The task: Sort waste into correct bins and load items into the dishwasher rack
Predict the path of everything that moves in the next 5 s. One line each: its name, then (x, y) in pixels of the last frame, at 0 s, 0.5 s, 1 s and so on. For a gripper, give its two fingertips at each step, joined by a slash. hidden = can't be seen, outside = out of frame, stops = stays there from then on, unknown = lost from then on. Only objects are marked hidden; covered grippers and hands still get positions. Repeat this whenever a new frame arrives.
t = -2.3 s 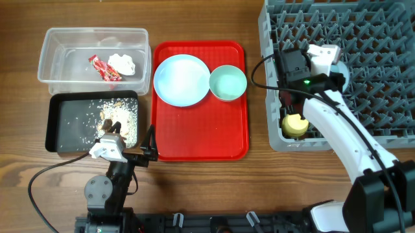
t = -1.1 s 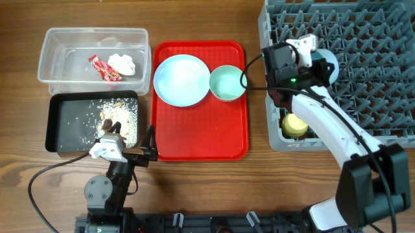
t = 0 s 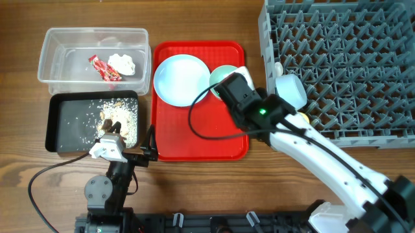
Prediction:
mint green bowl: (228, 83) (227, 85) (226, 88) (227, 90) (255, 69) (313, 34) (307, 40) (292, 54) (287, 60) stops
light blue plate: (182, 80) (182, 80) (182, 80) (182, 80) (182, 80) (182, 80) (182, 80) (182, 80) (182, 80) (182, 83) (179, 93)
robot's right gripper: (242, 105)/(255, 98) (220, 107)/(231, 108) (237, 93)/(247, 98) (239, 103)/(240, 104) (272, 77)/(272, 77) (331, 37)/(331, 37) (320, 38)/(320, 38) (279, 49)/(288, 41) (230, 83)/(245, 69) (194, 106)/(208, 107) (202, 102)/(205, 103)

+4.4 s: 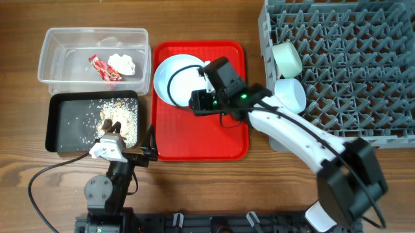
light blue plate: (182, 80) (180, 90) (195, 85) (232, 74) (276, 67) (320, 60) (323, 60) (326, 60) (328, 61) (328, 63) (328, 65)
robot's right gripper: (191, 104)/(205, 103) (198, 100)/(208, 103) (217, 103)/(218, 104) (301, 63)/(301, 63) (359, 52)/(360, 52) (333, 47)/(347, 43) (257, 61)/(276, 47) (186, 121)/(217, 101) (217, 118)/(253, 94) (288, 112)/(331, 98) (277, 136)/(310, 123)

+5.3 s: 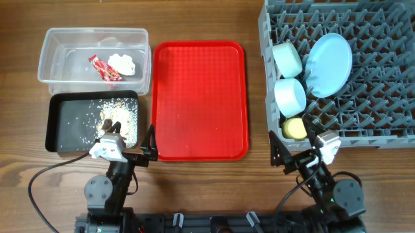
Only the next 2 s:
robot's right gripper: (271, 131)/(302, 119) (261, 135)/(289, 120) stops

